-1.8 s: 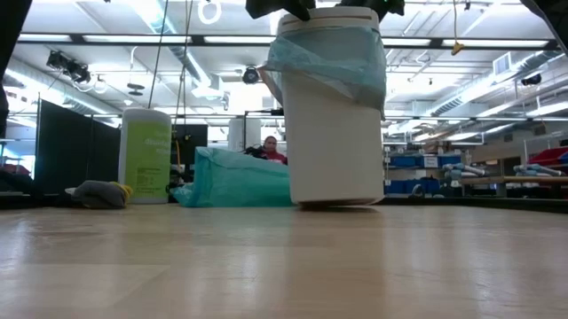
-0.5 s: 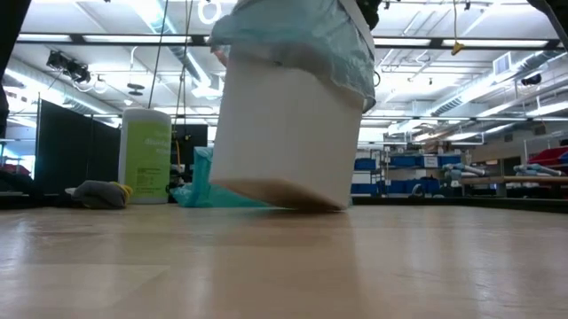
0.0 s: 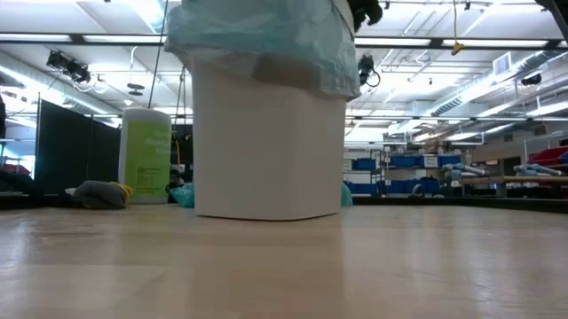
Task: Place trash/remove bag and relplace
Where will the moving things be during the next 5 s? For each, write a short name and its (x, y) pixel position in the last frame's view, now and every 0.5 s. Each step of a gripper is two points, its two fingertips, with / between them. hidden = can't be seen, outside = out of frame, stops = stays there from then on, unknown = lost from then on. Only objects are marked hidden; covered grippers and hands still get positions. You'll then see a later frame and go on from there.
white plastic trash bin: (268, 105) (266, 105) (266, 105) (266, 105) (282, 105) (303, 103) (322, 102) (339, 100) (348, 100) (358, 100) (390, 92)
translucent pale blue bin liner: (264, 50) (263, 50) (263, 50) (263, 50) (278, 48) (299, 45) (319, 43) (337, 40) (347, 36) (356, 33) (380, 27)
robot's left gripper: outside outside outside (192, 5)/(193, 3) (224, 44)/(225, 41) (265, 57)/(266, 54) (272, 61)/(273, 58) (281, 56)/(282, 53) (291, 17)/(291, 13) (295, 18)/(295, 14) (296, 13)/(296, 9)
robot's right gripper: (314, 37)/(314, 37) outside (303, 25)/(306, 37) outside outside (305, 7)/(314, 23) (349, 26)/(359, 41) (347, 24)/(360, 40) (353, 25)/(367, 41) (365, 28)/(376, 39) (362, 36)/(363, 36)

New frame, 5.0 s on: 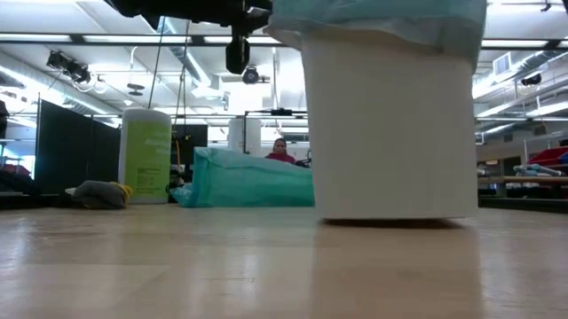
white plastic trash bin: (390, 92) (404, 95) (404, 95) (403, 95) (403, 93) (414, 91) (401, 81) (419, 62) (409, 64) (363, 94) (360, 95)
translucent pale blue bin liner: (380, 27) (392, 24) (392, 24) (392, 24) (393, 24) (408, 22) (400, 15) (400, 5) (392, 7) (361, 23) (358, 23)
robot's left gripper: (296, 13)/(296, 9) (296, 13)/(297, 10) (296, 16)/(296, 13) (296, 16)/(296, 13) (295, 19)/(296, 16) (295, 20)/(295, 17) (292, 26)/(293, 23) (331, 40)/(332, 37) (327, 44)/(327, 43) (316, 5)/(316, 4) (294, 25)/(294, 24)
robot's right gripper: (362, 36)/(363, 36) (337, 3)/(337, 4) outside/(363, 6) (350, 3)/(362, 21) (358, 32)/(369, 47) (354, 43)/(355, 45) (336, 6)/(337, 8) outside outside outside outside

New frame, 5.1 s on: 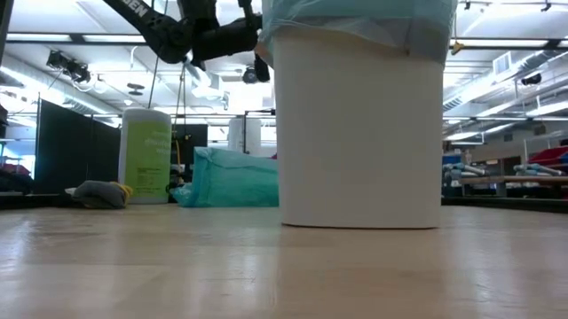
white bin lid: hidden (439, 101) (455, 163) (451, 177) (430, 166) (448, 181) hidden hidden hidden hidden hidden
robot's left gripper: (293, 23)/(293, 23) outside outside outside outside (261, 11)/(261, 9) (286, 79)/(286, 78) (318, 87)/(318, 86) (334, 100)/(334, 100) (326, 149)/(326, 149) (316, 167)/(316, 167)
robot's right gripper: outside (397, 86)/(398, 86) (404, 150)/(405, 150) (404, 156)/(417, 158) (392, 138)/(410, 143) (400, 164)/(419, 176) (381, 148)/(398, 162) (373, 145)/(390, 157) (361, 137)/(375, 149) (352, 131)/(365, 144) (345, 123)/(356, 139)

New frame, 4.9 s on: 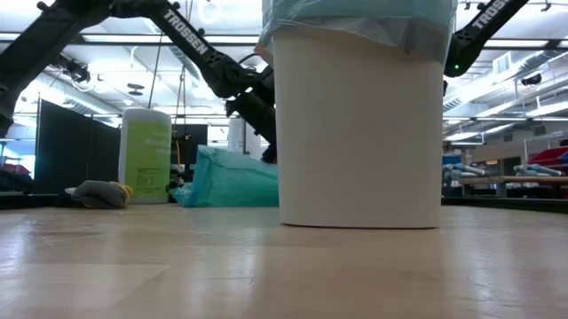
robot's left gripper: (316, 166)/(316, 166) (316, 166)/(316, 166) (320, 168)/(320, 168) (314, 161)/(314, 161) (282, 43)/(282, 43) (240, 25)/(241, 22) (226, 60)/(228, 46) (243, 38)/(242, 19) (256, 58)/(257, 39) (272, 43)/(270, 26) (268, 2)/(267, 2)
robot's right gripper: (346, 125)/(358, 141) (344, 114)/(353, 130) (345, 108)/(352, 125) (353, 111)/(360, 128) (351, 91)/(355, 108) (355, 81)/(359, 98) (354, 82)/(358, 98) (350, 79)/(354, 97) (345, 76)/(349, 94) (344, 76)/(348, 94) (344, 72)/(346, 89)

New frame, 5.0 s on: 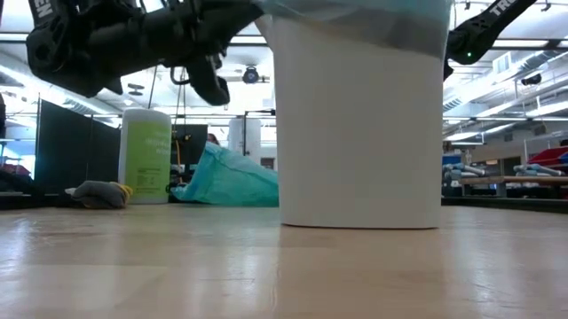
robot's left gripper: (268, 2)/(267, 2) outside outside outside outside outside outside outside outside outside outside
robot's right gripper: (344, 72)/(346, 89) (351, 55)/(353, 70) (362, 83)/(363, 85) (437, 109)/(440, 112) (409, 96)/(415, 122) (410, 48)/(411, 76) (428, 35)/(432, 65) outside/(416, 28) outside outside (437, 1)/(433, 32)

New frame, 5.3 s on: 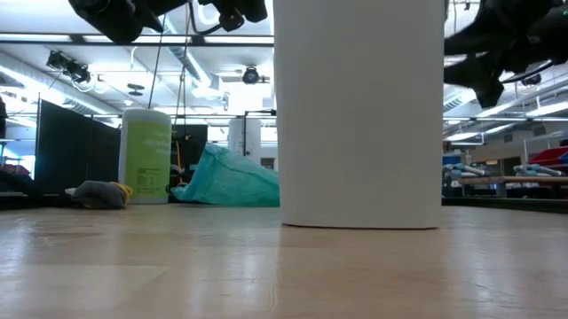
robot's right gripper: (434, 13)/(432, 42) (430, 15)/(427, 44) outside outside outside outside outside outside outside outside outside

